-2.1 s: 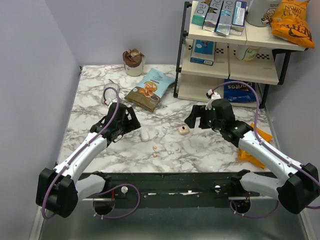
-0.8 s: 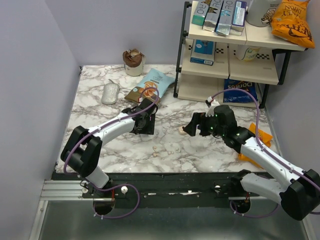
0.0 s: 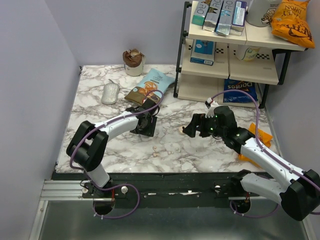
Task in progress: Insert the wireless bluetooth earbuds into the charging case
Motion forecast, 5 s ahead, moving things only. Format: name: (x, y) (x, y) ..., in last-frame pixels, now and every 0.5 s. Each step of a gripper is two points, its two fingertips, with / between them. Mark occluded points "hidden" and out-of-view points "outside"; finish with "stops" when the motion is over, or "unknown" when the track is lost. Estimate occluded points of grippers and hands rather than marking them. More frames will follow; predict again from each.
robot's left gripper: (138, 133)/(150, 135) (142, 133)/(149, 132) (144, 132)/(150, 128) (145, 131)/(154, 121) (140, 121)/(156, 122) (143, 125)/(155, 132) (147, 125)/(158, 134) (146, 124)/(157, 132) (147, 126)/(157, 132) (149, 122)/(159, 128) (160, 119)/(169, 128)
robot's right gripper: (184, 130)/(196, 129) (184, 130)/(196, 129) (183, 131)/(195, 129) (184, 130)/(196, 129) (185, 130)/(197, 128) (185, 130)/(197, 128) (184, 131)/(197, 130) (185, 131)/(197, 130) (184, 132)/(196, 130) (184, 129)/(196, 127) (176, 126)/(189, 119)

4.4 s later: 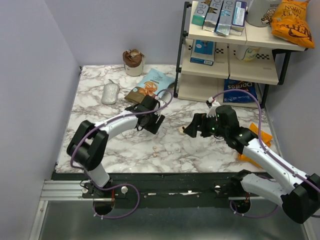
white charging case: hidden hidden (161, 130) (161, 130) (162, 131) (162, 131) (162, 130) (162, 130) (162, 130) (164, 129) (169, 127)
robot's left gripper: (147, 125)/(157, 131) (160, 117)/(169, 125) (162, 122)/(170, 134) (163, 124)/(171, 136) (163, 125)/(172, 138) (162, 125)/(171, 137) (160, 124)/(169, 136) (161, 124)/(170, 136) (161, 124)/(170, 136) (162, 122)/(171, 134) (160, 118)/(173, 133)
robot's right gripper: (184, 130)/(197, 129) (177, 127)/(190, 122) (169, 124)/(181, 116) (164, 132)/(175, 123) (164, 132)/(175, 124) (166, 129)/(177, 122) (171, 126)/(182, 119) (166, 130)/(174, 123) (166, 129)/(170, 125) (169, 126)/(169, 126) (173, 123)/(173, 123)

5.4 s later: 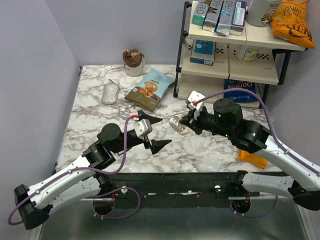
white charging case: (176, 124) (173, 132) (170, 134) (170, 134) (169, 134) (169, 135) (169, 135) (163, 134) (154, 132) (146, 131) (145, 130)
robot's left gripper: (164, 121)/(172, 140) (171, 127)/(175, 144) (173, 129)/(175, 143) (174, 132)/(175, 141) (174, 135)/(175, 141) (174, 136)/(175, 142) (175, 137)/(175, 141) (172, 136)/(173, 141) (158, 128)/(161, 132) (150, 129)/(152, 133) (151, 130)/(153, 134)
robot's right gripper: (181, 120)/(181, 120) (177, 126)/(177, 126) (173, 129)/(173, 129) (173, 129)/(173, 129) (173, 129)/(173, 129) (173, 130)/(173, 130) (172, 130)/(172, 130) (169, 134)/(174, 121) (174, 126)/(185, 114) (180, 145)/(183, 143) (174, 151)/(179, 147)

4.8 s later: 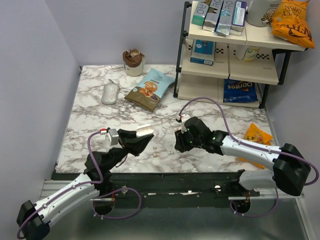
white charging case: (145, 130) (145, 130) (145, 131) (145, 131) (146, 131) (146, 131) (151, 131) (165, 130) (171, 137) stops
white earbud: (178, 150) hidden hidden hidden hidden hidden (185, 122) (189, 137) (183, 143) (180, 143) (178, 143)
robot's left gripper: (151, 130)/(153, 134) (151, 130)/(153, 134) (151, 131)/(154, 134) (152, 131)/(154, 134) (152, 131)/(154, 134) (152, 131)/(154, 134) (154, 131)/(156, 134) (172, 130)/(173, 135) (176, 140)/(175, 145) stops
robot's right gripper: (175, 147)/(180, 144) (174, 152)/(178, 149) (174, 153)/(178, 150) (174, 152)/(179, 149) (177, 149)/(181, 147) (180, 147)/(180, 147) (184, 129)/(184, 129) (193, 140)/(193, 140) (185, 144)/(185, 144) (181, 145)/(181, 145) (179, 143)/(179, 143)

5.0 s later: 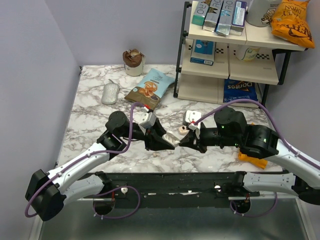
white charging case: (171, 139) (170, 140) (170, 138) (162, 135) (154, 133) (150, 131) (146, 130) stops
white earbud: (178, 143) (175, 142) (175, 142) (166, 138) (158, 135) (154, 133) (150, 131) stops
robot's left gripper: (176, 142)/(175, 147) (176, 143)/(175, 148) (176, 142)/(175, 146) (173, 138)/(173, 143) (156, 133)/(158, 137) (154, 131)/(156, 135) stops
robot's right gripper: (179, 143)/(179, 143) (176, 142)/(176, 142) (176, 143)/(177, 139) (191, 133)/(198, 122) (177, 150)/(181, 146) (172, 150)/(177, 147) (165, 150)/(169, 147) (167, 151)/(170, 149) (173, 151)/(173, 150) (174, 145)/(174, 145) (168, 143)/(168, 143)

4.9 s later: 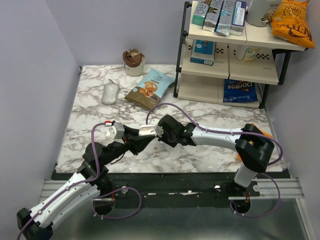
robot's right gripper: (167, 141)/(168, 141) (168, 145)/(169, 142) (166, 139)/(171, 134) (166, 137)/(173, 138) (169, 144)/(176, 146) (167, 143)/(172, 144) (170, 143)/(175, 141) (170, 140)/(176, 136) (166, 135)/(174, 132) (168, 142)/(176, 142) (169, 141)/(175, 140)

